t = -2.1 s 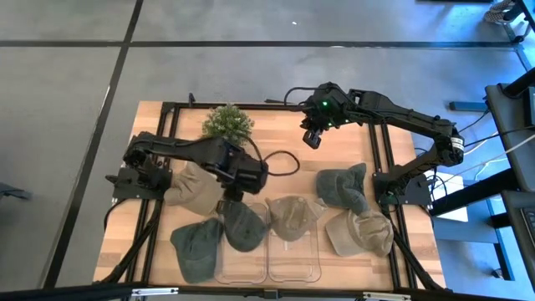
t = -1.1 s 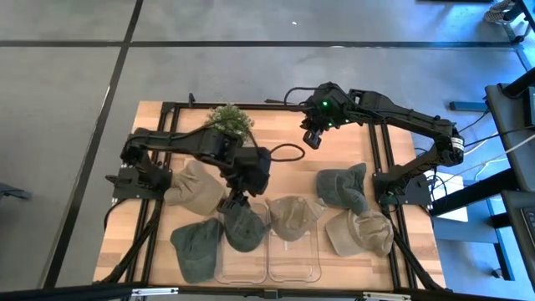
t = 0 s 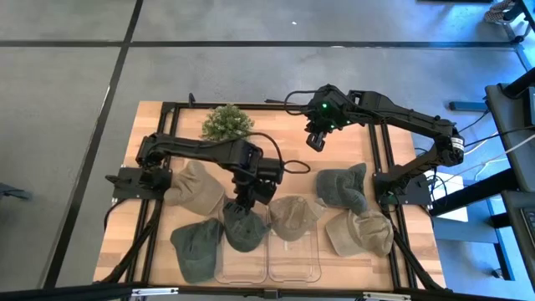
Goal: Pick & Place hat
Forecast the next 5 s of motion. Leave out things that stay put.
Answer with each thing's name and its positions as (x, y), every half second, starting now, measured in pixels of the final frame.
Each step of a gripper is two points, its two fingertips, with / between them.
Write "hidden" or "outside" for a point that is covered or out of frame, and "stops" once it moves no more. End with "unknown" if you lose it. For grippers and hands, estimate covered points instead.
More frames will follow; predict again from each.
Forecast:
robot's left gripper: (252, 208)/(247, 215) (250, 211)/(246, 218) (250, 214)/(249, 215) (244, 200)/(244, 201) (238, 200)/(238, 201) (239, 196)/(239, 197) (235, 195)/(235, 198) (237, 192)/(238, 196) (237, 181)/(239, 190) (247, 167)/(247, 176) (266, 176)/(265, 185)
robot's right gripper: (306, 131)/(307, 127) (306, 130)/(307, 127) (305, 130)/(307, 127) (305, 130)/(307, 127) (305, 130)/(306, 127) (305, 130)/(306, 127) (305, 130)/(306, 127) (305, 130)/(306, 127) (305, 130)/(306, 127) (309, 141)/(310, 138) (327, 153)/(329, 150)

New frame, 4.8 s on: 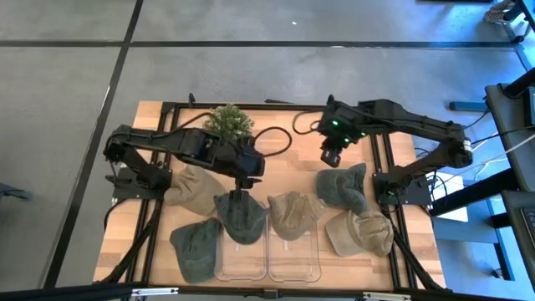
dark green cap: (344, 187) (344, 187) (344, 187) (344, 187) (340, 185) (341, 185) (342, 185) (342, 185) (342, 185) (339, 179) (335, 163)
robot's left gripper: (263, 172)/(262, 181) (272, 174)/(271, 183) (274, 167)/(273, 176) (274, 159)/(274, 168) stops
robot's right gripper: (322, 149)/(323, 146) (343, 168)/(345, 165) (349, 191)/(352, 189) (349, 196)/(352, 194) (342, 192)/(345, 189) (336, 197)/(341, 191) (341, 202)/(348, 192) (347, 192)/(355, 182) (346, 196)/(353, 185) (351, 192)/(351, 192) (355, 177)/(355, 177)

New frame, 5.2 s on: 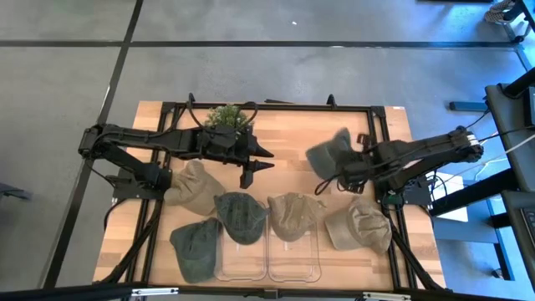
dark green cap: (334, 156) (310, 133) (301, 133) (289, 147) (271, 155) (266, 153) (266, 153) (266, 153) (261, 166) (253, 186) (245, 207)
robot's left gripper: (274, 157)/(274, 165) (278, 153)/(278, 160) (273, 138)/(271, 145) (265, 126)/(265, 131) (265, 120)/(262, 126) (263, 126)/(261, 131) (262, 129)/(260, 133) (261, 130)/(261, 130) (262, 135)/(261, 136) (250, 164)/(249, 165) (242, 205)/(241, 206)
robot's right gripper: (350, 162)/(350, 162) (326, 135)/(326, 135) (318, 133)/(318, 133) (299, 145)/(299, 145) (286, 150)/(286, 150) (283, 147)/(283, 147) (283, 147)/(283, 147) (282, 148)/(282, 148) (287, 149)/(287, 146) (324, 118)/(325, 114) (323, 128)/(325, 124)

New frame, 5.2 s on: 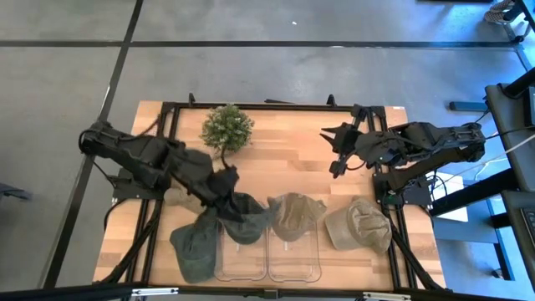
dark green cap: (242, 216) (246, 222) (246, 224) (247, 225) (246, 226) (243, 225) stops
robot's left gripper: (244, 220)/(243, 221) (248, 230)/(248, 231) (249, 234)/(249, 236) (251, 224)/(251, 226) (253, 214)/(254, 217) (245, 208)/(245, 211) (246, 203)/(246, 207) (244, 195)/(246, 205) (238, 170)/(241, 179) (234, 152)/(238, 161) (253, 175)/(252, 185)

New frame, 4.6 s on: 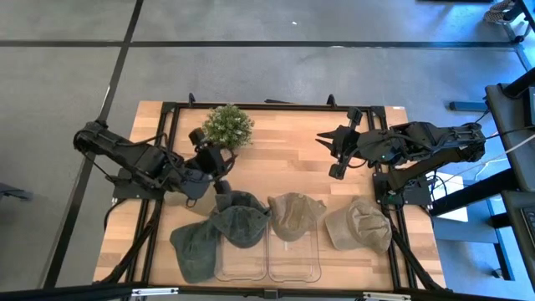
tan cap: (359, 227) (359, 227) (359, 227) (359, 227) (359, 227) (359, 227) (359, 227) (359, 227) (354, 228) (349, 229) (347, 229)
robot's left gripper: (233, 146)/(238, 155) (256, 177)/(252, 187) (249, 162)/(246, 172) (245, 154)/(243, 163) (246, 146)/(245, 155) (246, 145)/(245, 155) (246, 145)/(245, 155) (246, 145)/(245, 155) (247, 145)/(246, 154) (255, 147)/(254, 156) (258, 147)/(257, 156)
robot's right gripper: (316, 140)/(317, 136) (316, 140)/(317, 136) (303, 153)/(303, 150) (327, 179)/(329, 177) (360, 211)/(365, 207) (381, 224)/(393, 218) (383, 223)/(393, 219) (381, 223)/(390, 219) (377, 224)/(385, 220) (361, 227)/(368, 223) (365, 227)/(373, 223)

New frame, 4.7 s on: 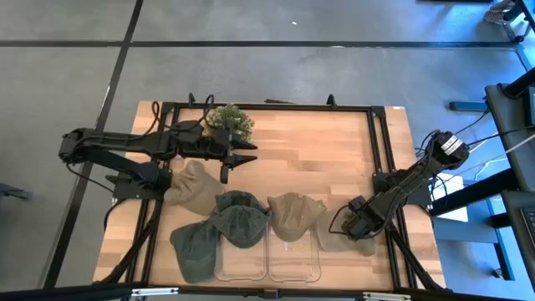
tan cap: (347, 230) (347, 229) (348, 227) (348, 227) (347, 227) (346, 225) (345, 223) (341, 218) (323, 195) (298, 161) (286, 219)
robot's right gripper: (362, 229)/(370, 225) (362, 227)/(370, 224) (369, 231)/(377, 229) (369, 229)/(378, 227) (367, 229)/(376, 227) (369, 229)/(371, 228) (376, 214)/(379, 213) (358, 209)/(361, 207) (338, 194)/(339, 192) (321, 163)/(322, 160) (306, 206)/(306, 203)

